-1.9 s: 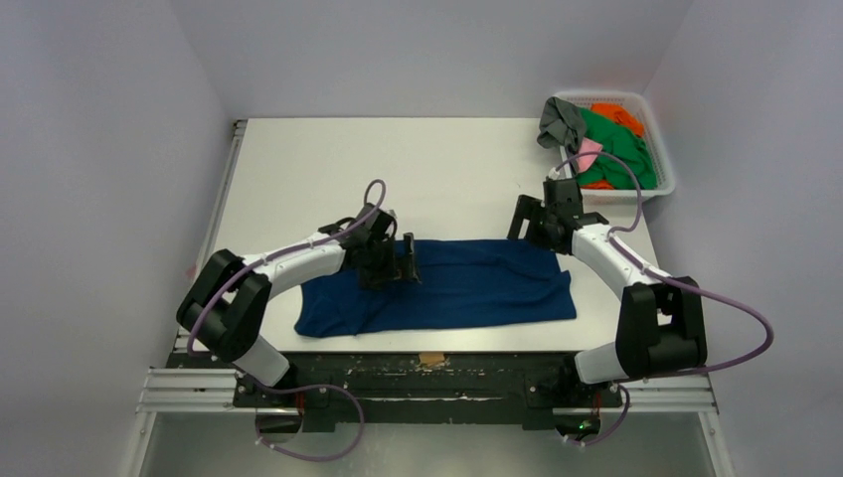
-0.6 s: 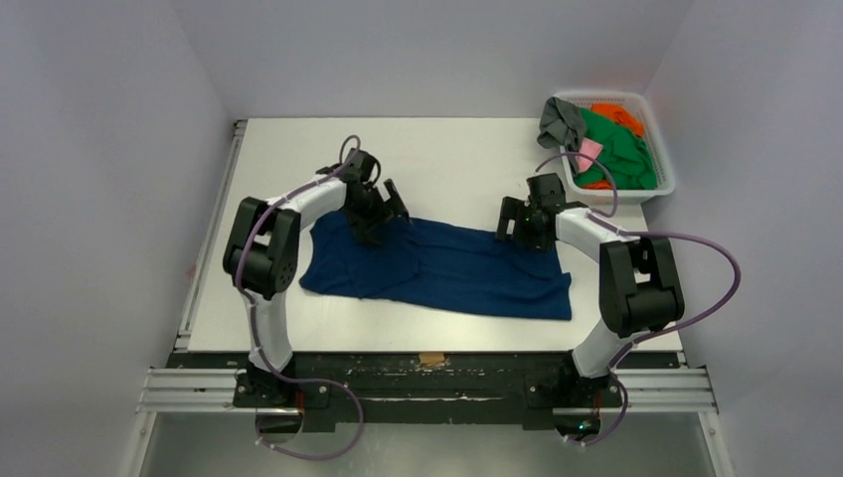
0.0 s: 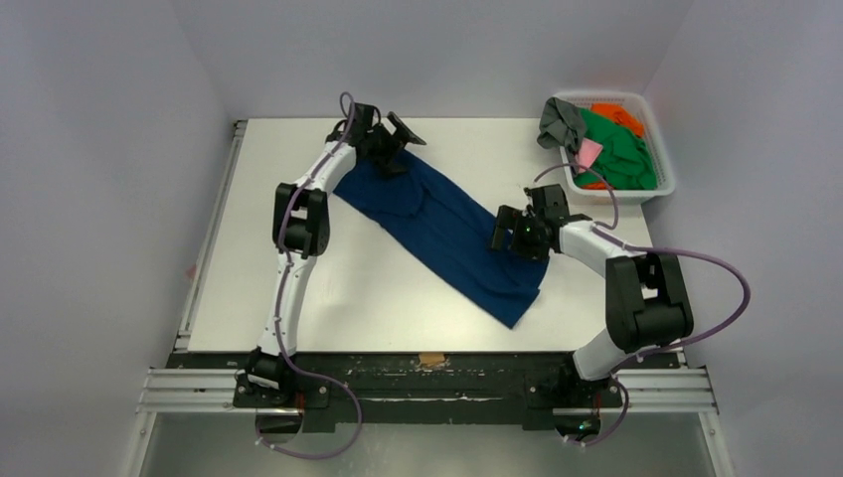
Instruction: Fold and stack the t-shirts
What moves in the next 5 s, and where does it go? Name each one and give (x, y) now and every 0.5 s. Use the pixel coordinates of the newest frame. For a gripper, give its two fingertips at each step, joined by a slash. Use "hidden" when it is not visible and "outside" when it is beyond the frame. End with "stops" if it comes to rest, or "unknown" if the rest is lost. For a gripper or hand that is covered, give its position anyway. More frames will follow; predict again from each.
navy blue printed t-shirt: (447, 232) (422, 244) (415, 252) (415, 252) (415, 250) (416, 237) (416, 228) (416, 225) (416, 227) (415, 230) (415, 245)
robot's left gripper: (408, 168)/(425, 144) (424, 148)/(438, 128) (417, 125)/(439, 119) (353, 157)/(384, 152) (332, 271)/(361, 259) (328, 281)/(358, 267) (352, 294)/(383, 282) (384, 331)/(404, 327) (406, 333)/(406, 333) (395, 340)/(395, 340) (391, 351)/(391, 351)
robot's right gripper: (486, 250)/(516, 258) (440, 308)/(465, 304) (441, 327)/(469, 315) (414, 228)/(446, 218) (386, 203)/(414, 192) (386, 181)/(415, 176) (385, 165)/(413, 165) (434, 198)/(464, 194) (470, 290)/(495, 290) (467, 313)/(482, 314) (473, 331)/(473, 331)

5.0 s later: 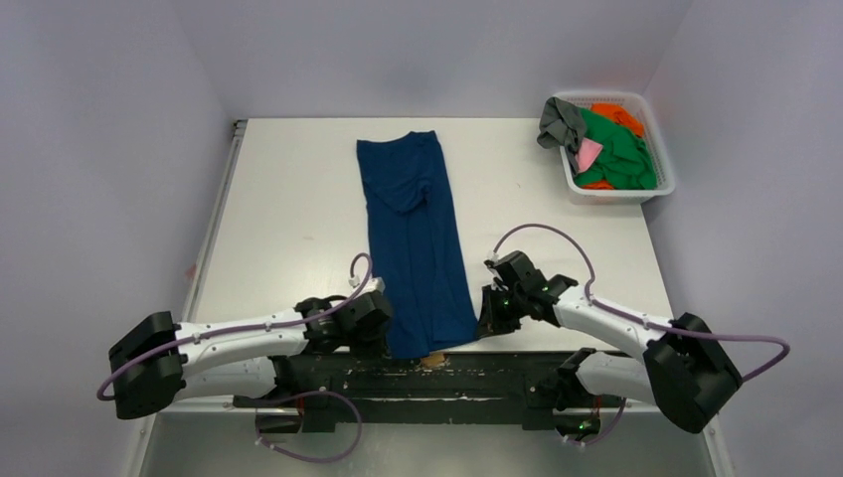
navy blue printed t-shirt: (415, 245) (411, 229) (410, 210) (410, 204) (410, 202) (410, 202) (409, 202) (408, 203) (410, 235) (404, 217) (400, 205)
robot's left gripper: (390, 355)/(390, 355) (392, 311)/(392, 311) (385, 235)/(385, 235) (380, 206)/(380, 206) (360, 203)/(391, 191) (359, 267)/(384, 255) (380, 266)/(386, 263) (384, 264)/(384, 264) (382, 299)/(382, 299) (367, 228)/(367, 228) (363, 182)/(363, 182)
robot's right gripper: (476, 335)/(476, 335) (460, 299)/(460, 299) (445, 217)/(445, 217) (445, 197)/(445, 197) (438, 186)/(464, 190) (457, 247)/(477, 250) (458, 254)/(467, 255) (455, 261)/(455, 261) (466, 288)/(466, 288) (448, 201)/(448, 201) (440, 160)/(440, 160)

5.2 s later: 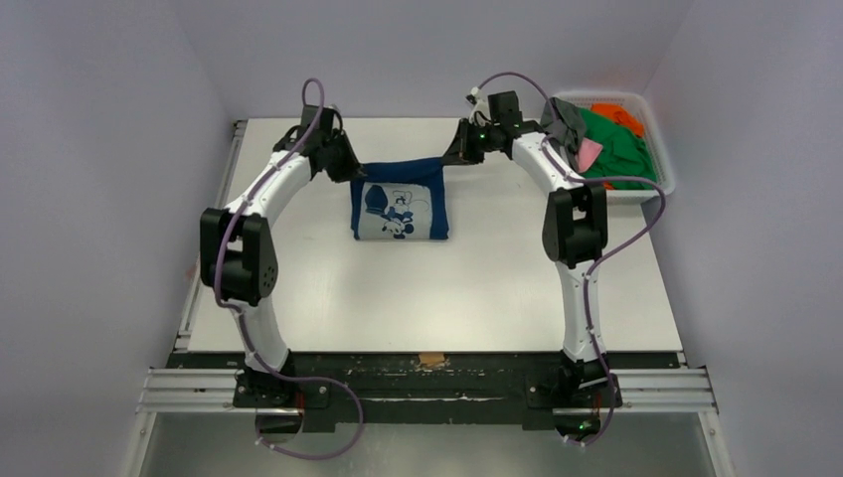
navy blue printed t-shirt: (399, 200) (399, 202) (399, 202) (400, 202) (400, 202) (402, 202) (404, 202) (391, 189) (330, 152) (297, 141) (287, 144)
robot's left gripper: (365, 174)/(365, 174) (349, 174)/(376, 159) (360, 196)/(386, 183) (388, 189)/(410, 173) (380, 167)/(400, 147) (350, 157)/(375, 138) (362, 198)/(383, 186) (372, 187)/(372, 187) (287, 138)/(287, 138) (264, 130)/(265, 129) (222, 109)/(251, 94)
robot's right gripper: (442, 161)/(442, 161) (431, 154)/(451, 161) (417, 179)/(437, 182) (401, 210)/(420, 211) (406, 221)/(424, 219) (423, 197)/(444, 199) (444, 194)/(467, 198) (452, 186)/(478, 188) (464, 193)/(494, 197) stops

